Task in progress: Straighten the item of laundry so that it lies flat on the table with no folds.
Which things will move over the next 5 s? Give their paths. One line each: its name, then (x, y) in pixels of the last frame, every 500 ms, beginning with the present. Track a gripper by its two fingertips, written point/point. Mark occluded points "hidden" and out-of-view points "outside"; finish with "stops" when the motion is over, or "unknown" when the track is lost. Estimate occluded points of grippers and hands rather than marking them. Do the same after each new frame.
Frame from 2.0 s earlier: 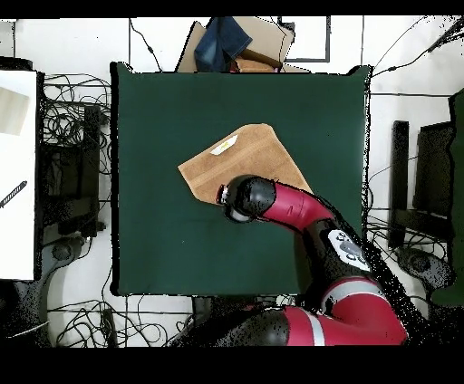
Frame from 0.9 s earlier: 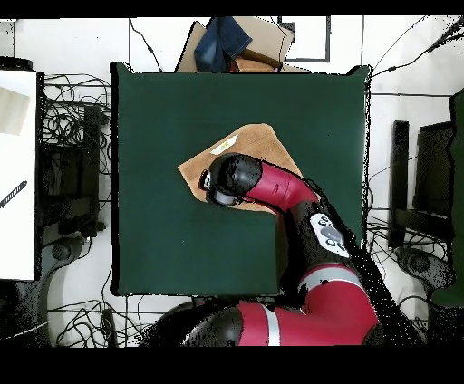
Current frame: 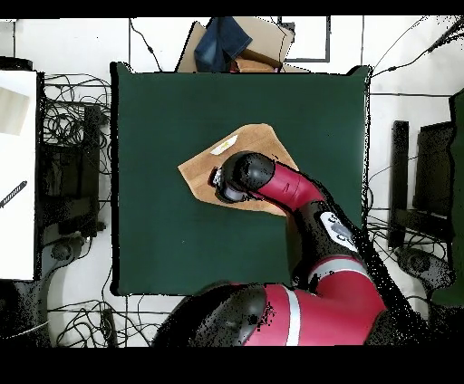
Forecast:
gripper: (213, 183)/(226, 187) (215, 173)/(228, 177) (219, 162)/(233, 167) (232, 145)/(245, 150) (255, 130)/(268, 136) (253, 136)/(266, 141) (249, 143)/(261, 149) (246, 148)/(259, 154) (248, 145)/(260, 150) stops

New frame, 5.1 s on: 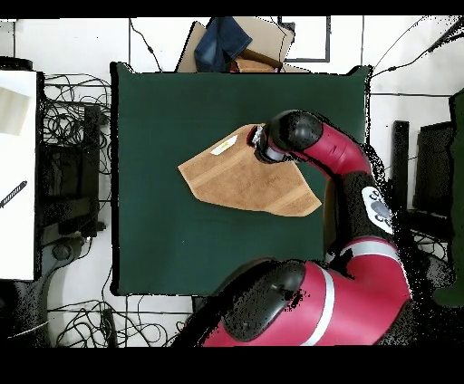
gripper: (249, 143)/(261, 148) (244, 151)/(256, 156) (242, 153)/(253, 158) (243, 153)/(254, 158) (243, 153)/(254, 158) (244, 152)/(255, 157) (246, 149)/(257, 155) (251, 145)/(262, 151) (254, 145)/(265, 152) stops

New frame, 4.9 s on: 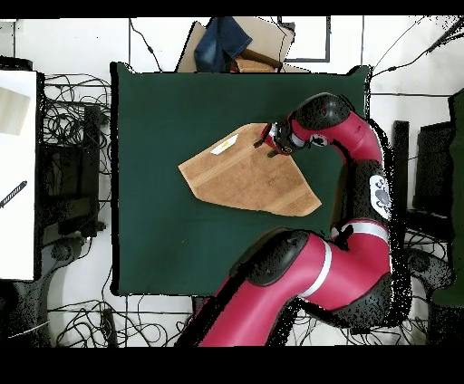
gripper: (255, 145)/(265, 152) (257, 143)/(268, 149) (258, 142)/(269, 149) (261, 139)/(271, 146) (263, 136)/(274, 143) (267, 133)/(278, 140) (263, 134)/(274, 140) (256, 138)/(266, 145) (253, 140)/(263, 147) (251, 140)/(261, 147) (255, 139)/(265, 146)

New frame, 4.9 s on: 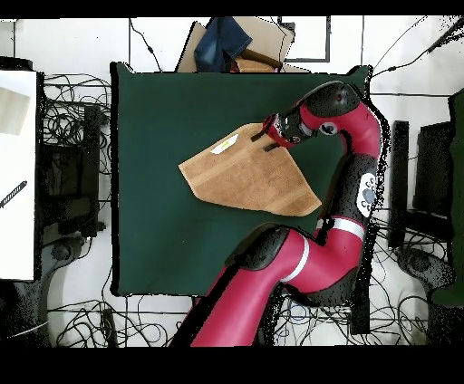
tan towel with white label: (249, 174) (249, 174) (249, 173) (250, 172) (250, 172) (250, 172) (250, 172) (249, 173) (249, 174) (249, 170) (250, 164)
gripper: (254, 139)/(263, 146) (261, 140)/(271, 146) (261, 136)/(272, 142) (265, 130)/(275, 136) (271, 124)/(281, 130) (269, 120)/(278, 127) (255, 119)/(264, 125) (246, 126)/(254, 132) (246, 132)/(249, 134) (248, 128)/(248, 128) (250, 122)/(250, 122)

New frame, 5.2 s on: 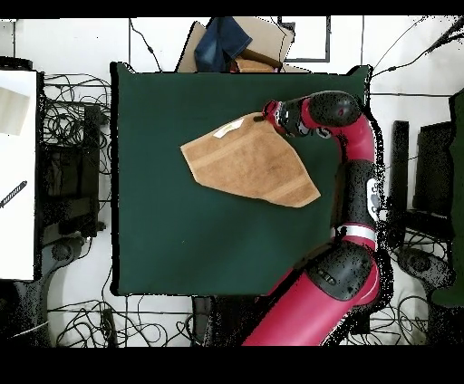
tan towel with white label: (251, 162) (253, 157) (254, 156) (257, 148) (261, 145) (264, 148) (268, 149) (270, 149) (278, 150) (290, 151) (300, 154)
gripper: (256, 116)/(256, 116) (261, 114)/(261, 114) (262, 113)/(262, 113) (272, 104)/(272, 104) (277, 103)/(277, 103) (289, 112)/(289, 112) (298, 116)/(298, 116) (302, 120)/(302, 120) (320, 127)/(320, 127) (338, 134)/(338, 134) (349, 146)/(349, 146)

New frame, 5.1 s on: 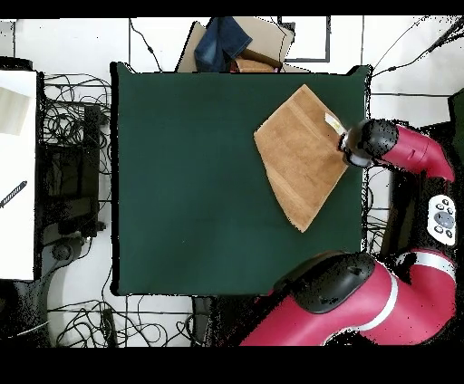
tan towel with white label: (302, 154) (303, 157) (304, 160) (306, 162) (310, 164) (316, 166) (319, 172) (319, 177) (319, 181) stops
gripper: (349, 151)/(349, 151) (349, 157)/(349, 157) (349, 162)/(349, 162) (352, 166)/(352, 166) (356, 169)/(356, 169) (362, 175)/(362, 175) (363, 188)/(363, 188) (361, 199)/(361, 199) (360, 203)/(360, 203) (360, 205)/(360, 205) (365, 208)/(365, 208)

